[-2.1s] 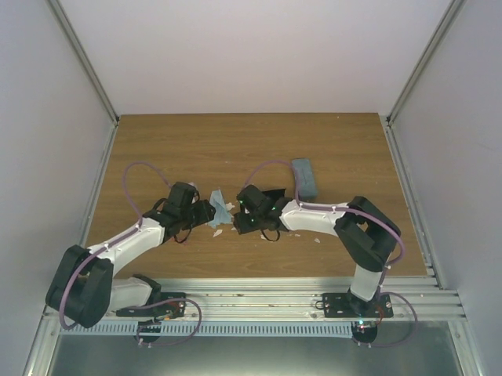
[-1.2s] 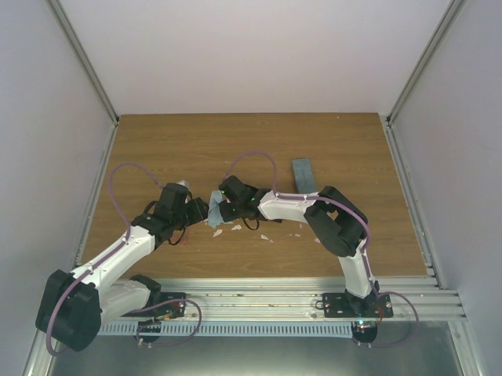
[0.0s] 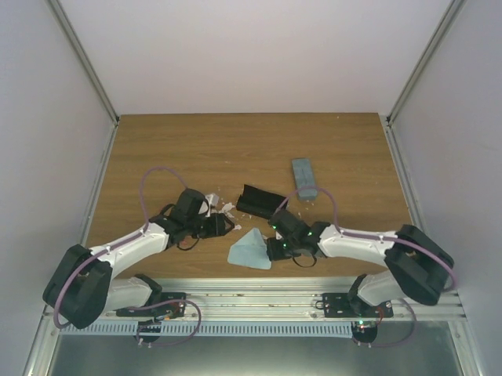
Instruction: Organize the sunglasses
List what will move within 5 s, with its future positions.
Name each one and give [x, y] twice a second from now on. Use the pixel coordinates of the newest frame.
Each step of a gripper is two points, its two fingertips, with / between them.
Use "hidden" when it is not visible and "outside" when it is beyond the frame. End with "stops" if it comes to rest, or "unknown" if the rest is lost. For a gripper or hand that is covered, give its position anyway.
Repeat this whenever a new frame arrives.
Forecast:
robot's left gripper: [223, 228]/[234, 226] [242, 246]/[250, 246] [238, 248]/[245, 248] [238, 248]/[245, 247] [247, 244]/[253, 244] [253, 243]/[258, 243] [226, 228]/[232, 228] [251, 235]/[256, 235] [245, 232]/[250, 233] [231, 219]/[237, 219] [241, 244]/[246, 244]
robot's right gripper: [268, 253]/[268, 253] [271, 250]/[275, 249] [262, 251]/[265, 250] [277, 240]/[281, 240] [268, 239]/[272, 238] [267, 249]/[267, 249] [269, 249]/[269, 249] [269, 249]/[269, 249] [269, 249]/[269, 249] [272, 249]/[272, 249] [274, 249]/[276, 248]

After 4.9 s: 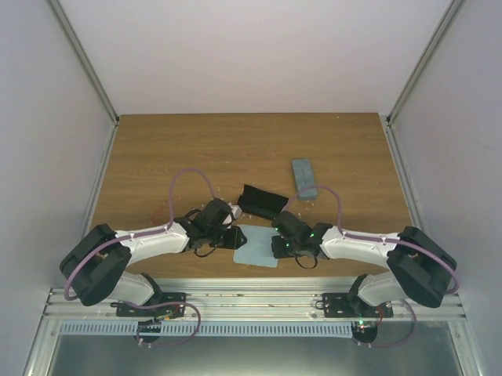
robot's left gripper: [241, 240]/[246, 241] [237, 254]/[243, 254] [233, 260]/[240, 260] [227, 233]/[241, 233] [231, 232]/[241, 232] [235, 230]/[241, 230] [237, 230]/[241, 230] [240, 230]/[240, 230] [241, 227]/[242, 227] [238, 236]/[238, 236] [237, 242]/[237, 242]
robot's right gripper: [275, 248]/[277, 248] [271, 253]/[273, 253] [277, 255]/[279, 255] [273, 235]/[283, 234] [273, 232]/[280, 231] [271, 230]/[274, 230] [271, 231]/[271, 231] [271, 231]/[271, 231] [271, 229]/[271, 229] [274, 238]/[274, 238] [273, 244]/[273, 244]

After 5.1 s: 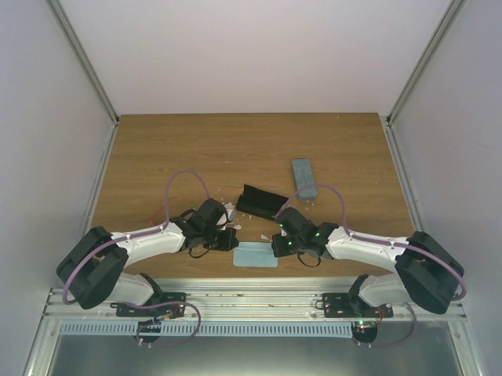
robot's left gripper: [237, 243]/[237, 243] [237, 248]/[239, 248] [233, 255]/[241, 255] [239, 252]/[243, 252] [236, 246]/[240, 245] [232, 240]/[237, 240] [249, 247]/[253, 247] [247, 252]/[251, 252] [241, 247]/[249, 247] [238, 248]/[247, 248] [242, 245]/[251, 245]
robot's right gripper: [273, 245]/[273, 245] [272, 248]/[273, 248] [266, 259]/[273, 257] [264, 255]/[268, 254] [261, 250]/[265, 249] [281, 245]/[288, 245] [273, 249]/[281, 248] [283, 253]/[291, 252] [287, 251]/[297, 250] [283, 255]/[289, 254] [284, 254]/[284, 254]

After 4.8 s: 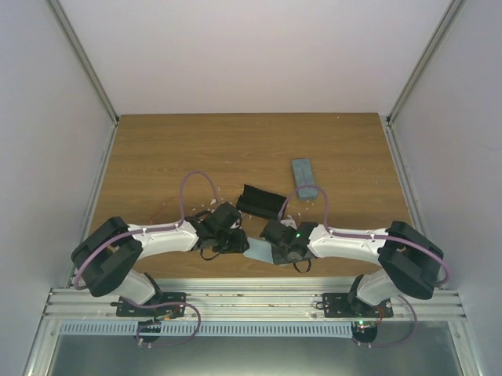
light blue cleaning cloth: [265, 251] [265, 251] [265, 251] [267, 245] [265, 223] [262, 208] stops
robot's left gripper: [239, 247]/[249, 246] [246, 245]/[252, 245] [250, 246]/[252, 246] [249, 241]/[250, 241] [251, 212]/[251, 212] [247, 194]/[247, 194] [247, 197]/[248, 197] [245, 196]/[246, 197] [241, 196]/[248, 196] [237, 190]/[244, 190] [218, 205]/[226, 204]
robot's right gripper: [284, 254]/[284, 254] [284, 254]/[284, 254] [284, 254]/[284, 254] [282, 246]/[282, 246] [280, 222]/[280, 222] [278, 207]/[278, 207] [278, 207]/[278, 207] [277, 208]/[277, 208] [274, 208]/[281, 208] [256, 200]/[269, 197] [237, 207]/[255, 196]

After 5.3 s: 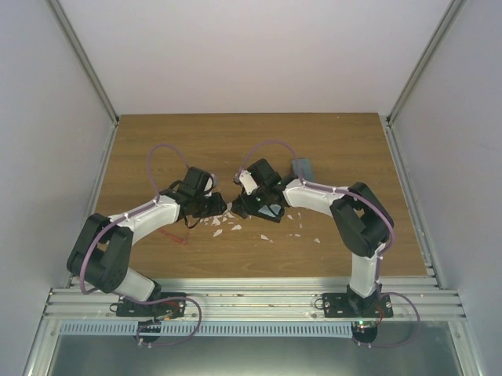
pink sunglasses: [171, 225] [171, 225] [171, 225] [171, 225] [171, 225] [171, 225] [171, 225] [171, 225] [171, 225] [181, 213] [199, 192]
robot's left gripper: [219, 208]/[226, 206] [219, 210]/[227, 208] [220, 210]/[227, 209] [221, 210]/[228, 209] [220, 209]/[227, 207] [208, 199]/[216, 197] [169, 189]/[178, 184] [155, 188]/[165, 182] [155, 190]/[166, 183] [155, 192]/[166, 185] [170, 196]/[183, 190]
robot's right gripper: [233, 210]/[249, 198] [232, 216]/[247, 204] [234, 213]/[249, 200] [246, 218]/[263, 205] [247, 225]/[265, 213] [246, 209]/[267, 197] [233, 217]/[250, 208] [194, 224]/[211, 222] [185, 226]/[194, 226] [194, 218]/[194, 218] [215, 189]/[216, 190]

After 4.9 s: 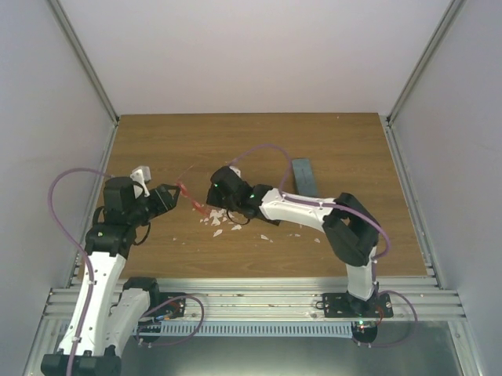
pink sunglasses: [197, 193] [215, 183] [216, 183] [215, 183] [216, 179] [235, 180] [246, 187] [248, 191] [247, 193] [246, 195] [237, 204]
robot's left gripper: [166, 194]/[178, 188] [199, 199]/[211, 194] [206, 197]/[212, 193] [209, 194]/[211, 193] [209, 187]/[210, 186] [229, 184]/[229, 184] [242, 188]/[242, 188] [244, 193]/[245, 193] [245, 198]/[246, 199] [243, 198]/[244, 198] [231, 208]/[232, 208]
robot's right gripper: [211, 195]/[211, 195] [231, 187]/[232, 187] [234, 188]/[235, 188] [233, 188]/[234, 188] [232, 184]/[249, 186] [254, 199]/[260, 197] [250, 196]/[252, 195] [270, 167]/[273, 166] [244, 172]/[246, 170] [249, 180]/[251, 178] [296, 210]/[301, 211]

